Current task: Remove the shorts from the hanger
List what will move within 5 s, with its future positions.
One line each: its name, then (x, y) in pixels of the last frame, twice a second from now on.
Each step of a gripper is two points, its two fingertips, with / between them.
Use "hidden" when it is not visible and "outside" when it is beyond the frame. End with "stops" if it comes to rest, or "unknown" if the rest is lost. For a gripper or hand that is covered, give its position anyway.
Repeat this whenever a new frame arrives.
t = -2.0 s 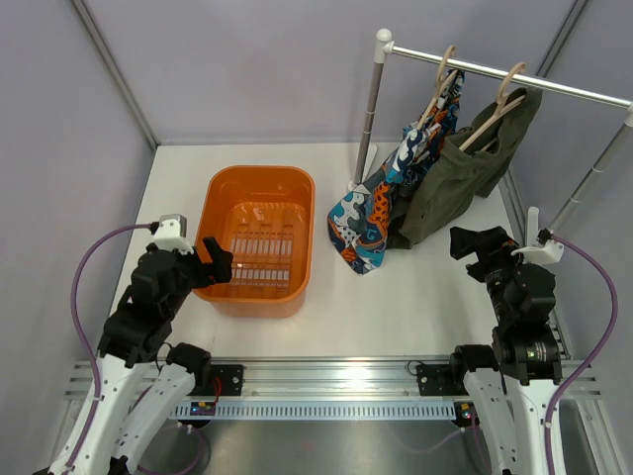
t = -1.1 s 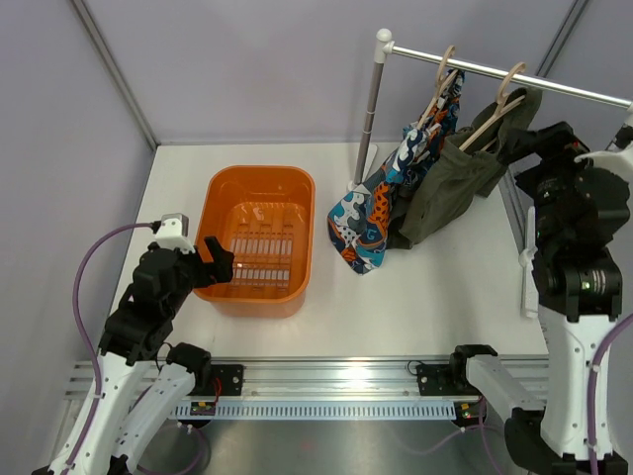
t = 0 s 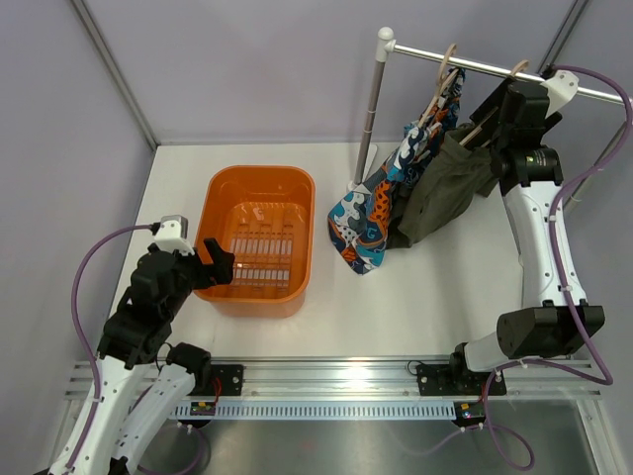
olive green shorts: (457, 175) (463, 184) (463, 188) (462, 188) (460, 187) (460, 191) (467, 188) (461, 226) (449, 299) (432, 309) (414, 306)
beige hanger: (493, 118) (506, 121) (508, 122) (508, 121) (508, 120) (509, 122) (514, 131) (506, 170) (475, 245) (437, 255) (400, 249)
robot's left gripper: (197, 257)/(232, 254) (197, 257)/(233, 255) (198, 257)/(234, 255) (199, 258)/(235, 256) (203, 259)/(238, 258) (204, 259)/(239, 258) (204, 259)/(240, 258) (211, 258)/(246, 261) (250, 249)/(279, 262) (303, 241)/(334, 262) (306, 224)/(340, 241)
robot's right gripper: (489, 109)/(516, 129) (505, 116)/(507, 118) (508, 119)/(508, 119) (507, 114)/(519, 121) (509, 112)/(520, 117) (517, 114)/(517, 114) (517, 110)/(518, 110) (508, 155)/(509, 156) (464, 232)/(464, 232) (434, 250)/(434, 250) (388, 240)/(388, 240)

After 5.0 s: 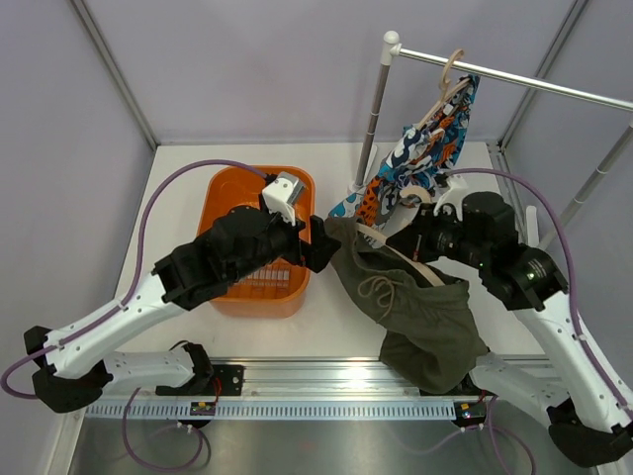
olive green shorts: (415, 307) (394, 297) (388, 295) (386, 300) (384, 304) (388, 307) (397, 310) (401, 318) (403, 373) (356, 307) (262, 230)
beige hanger: (402, 249) (379, 240) (372, 239) (369, 245) (362, 249) (367, 244) (379, 236) (387, 224) (389, 219) (432, 197) (455, 198)
robot's left gripper: (306, 225)/(340, 242) (306, 228)/(342, 242) (303, 227)/(334, 237) (308, 228)/(320, 231) (317, 223)/(317, 223) (299, 210)/(299, 210) (316, 219)/(317, 219) (339, 243)/(339, 243) (389, 337)/(389, 337) (350, 251)/(350, 251) (158, 80)/(159, 80)
robot's right gripper: (390, 240)/(391, 240) (367, 230)/(368, 230) (360, 229)/(360, 229) (358, 235)/(358, 235) (353, 246)/(354, 246) (358, 251)/(358, 250) (383, 244)/(384, 243) (397, 225)/(398, 225) (389, 194)/(389, 193) (443, 154)/(444, 154) (476, 167)/(477, 167)

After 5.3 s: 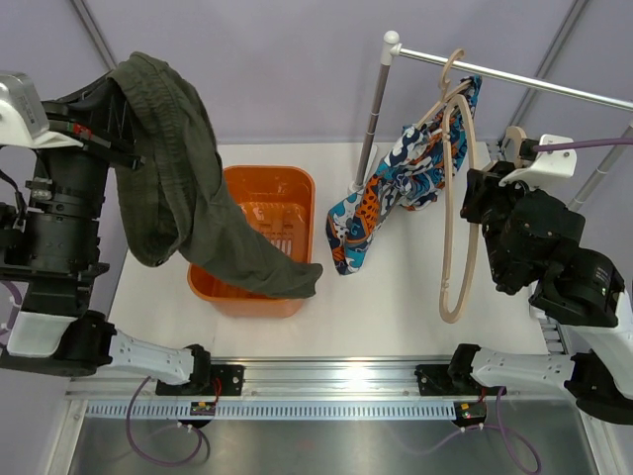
olive green shorts: (198, 190) (249, 194) (259, 213) (263, 231) (267, 245) stops
beige hanger: (462, 204) (469, 214) (474, 221) (479, 228) (484, 225) (490, 178) (499, 143) (510, 129) (517, 143) stops
robot's left gripper: (123, 72)/(123, 72) (213, 72)/(213, 72) (216, 141)/(216, 141) (238, 224)/(256, 218) (226, 212)/(259, 203) (213, 215)/(248, 213) (215, 229)/(250, 228) (215, 230)/(250, 229) (215, 231)/(250, 230) (205, 236)/(241, 235) (195, 250)/(232, 250)
robot's right gripper: (473, 170)/(474, 170) (478, 178)/(479, 178) (481, 186)/(483, 186) (483, 202)/(484, 202) (497, 193)/(498, 194) (506, 143)/(507, 143) (518, 104)/(519, 104) (524, 112)/(525, 112) (517, 120)/(527, 126) (524, 122)/(550, 137) (514, 123)/(541, 137)

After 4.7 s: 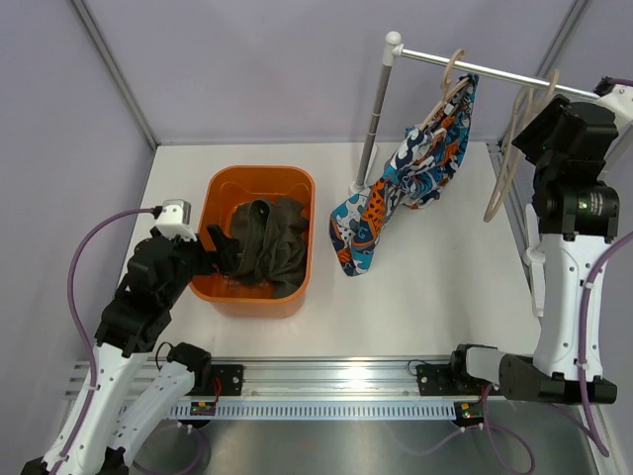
blue and orange patterned shorts: (402, 179) (402, 179) (402, 179) (402, 179) (402, 179) (402, 179) (402, 184) (404, 189) (405, 188) (408, 186) (409, 197)
beige hanger: (440, 111) (440, 111) (440, 111) (440, 111) (440, 111) (440, 111) (442, 112) (443, 111) (445, 109) (446, 109) (457, 113)
robot's left gripper: (201, 241)/(237, 240) (194, 253)/(231, 253) stops
robot's right gripper: (532, 129)/(560, 146) (463, 109)/(491, 120) (426, 99)/(453, 109) (429, 93)/(454, 103) (437, 91)/(453, 97) (439, 92)/(453, 97) (444, 94)/(452, 97) (449, 96)/(450, 97) (448, 93)/(458, 96) (454, 96)/(455, 97) (459, 95)/(460, 95)

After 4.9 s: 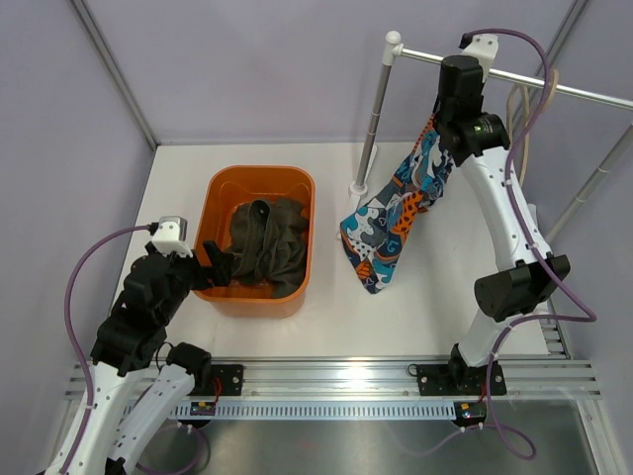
blue and orange patterned shorts: (408, 196) (423, 206) (410, 255) (400, 287) (400, 287) (400, 287) (400, 289) (402, 286) (405, 285) (412, 294) (414, 303)
beige hanger: (454, 111) (475, 128) (435, 176) (406, 209) (405, 207) (405, 207) (406, 208) (406, 208) (406, 209) stops
robot's left gripper: (195, 255)/(232, 255) (195, 255)/(232, 255) (216, 243)/(252, 246) (303, 195)/(341, 204) (342, 187)/(382, 194) (348, 191)/(387, 197) (359, 192)/(382, 194) (360, 183)/(361, 183) (349, 164)/(350, 164) (351, 183)/(352, 183) (357, 195)/(358, 195)
robot's right gripper: (457, 97)/(459, 97) (464, 113)/(465, 113) (437, 177)/(438, 177) (397, 205)/(398, 205) (395, 203)/(396, 203) (398, 202)/(400, 202) (399, 202)/(400, 202) (401, 204)/(402, 204) (405, 209)/(406, 208) (408, 211)/(410, 211) (412, 206)/(414, 206)

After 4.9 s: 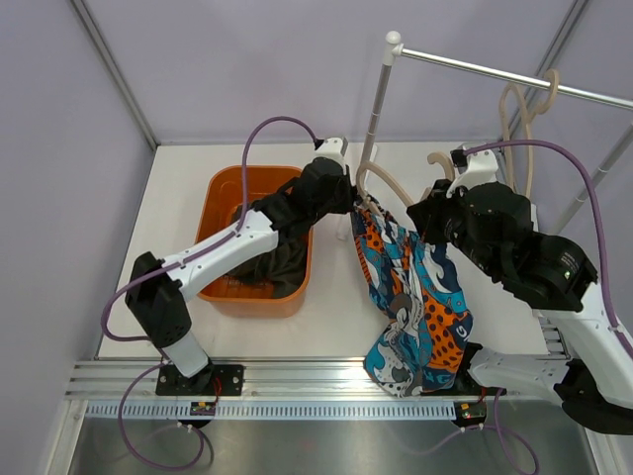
blue and orange patterned shorts: (412, 299) (421, 328) (406, 375) (330, 238) (259, 157) (256, 196) (262, 233) stops
beige hanger: (409, 214) (405, 204) (408, 186) (420, 182) (426, 188) (433, 198) (438, 207) (442, 212) (443, 186) (447, 143) (457, 126)
robot's left gripper: (354, 194)/(354, 194) (402, 252)/(403, 253) (396, 339)/(396, 340) (328, 160)/(329, 160) (187, 44)/(188, 44) (235, 103)/(236, 103) (256, 227)/(256, 227) (235, 220)/(262, 205) (217, 192)/(251, 180) (202, 197)/(238, 194) (199, 201)/(236, 199)
robot's right gripper: (412, 208)/(413, 208) (404, 185)/(406, 185) (404, 152)/(406, 152) (428, 136)/(430, 137) (430, 149)/(431, 149) (438, 158)/(440, 158) (441, 168)/(443, 168) (447, 174)/(448, 174) (444, 152)/(445, 152) (453, 114)/(455, 114) (466, 97)/(467, 97)

